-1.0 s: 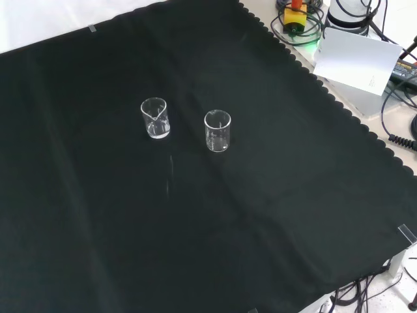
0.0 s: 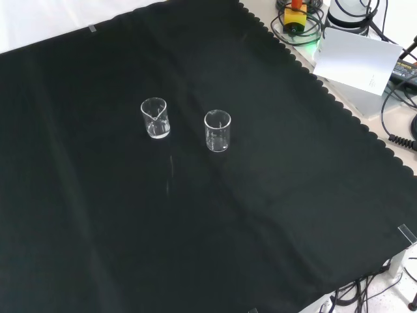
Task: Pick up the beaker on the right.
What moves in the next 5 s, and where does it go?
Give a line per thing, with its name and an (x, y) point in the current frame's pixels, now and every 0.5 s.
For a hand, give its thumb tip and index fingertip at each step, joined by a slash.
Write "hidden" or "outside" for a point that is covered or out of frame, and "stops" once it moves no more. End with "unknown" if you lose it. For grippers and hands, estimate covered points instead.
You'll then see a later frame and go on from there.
white and black robot hand: outside outside (191, 7)/(152, 0) (186, 29)/(146, 20) (175, 45)/(133, 34) (167, 64)/(125, 55) (166, 82)/(123, 75) (168, 91)/(124, 86) (171, 100)/(126, 97) (172, 107)/(128, 106) (172, 112)/(128, 113)

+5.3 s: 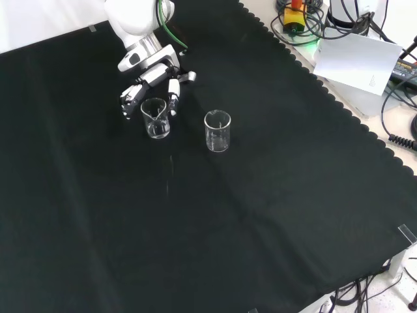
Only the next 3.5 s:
clear glass beaker: (156, 118) (155, 119) (155, 119) (156, 119) (155, 120) (156, 120) (154, 113) (149, 101)
white and black robot hand: (173, 115)/(128, 117) (173, 117)/(129, 122) (174, 119)/(130, 126) (173, 121)/(133, 127) (173, 123)/(135, 129) (173, 124)/(137, 129) (171, 118)/(136, 119) (167, 108)/(130, 105)

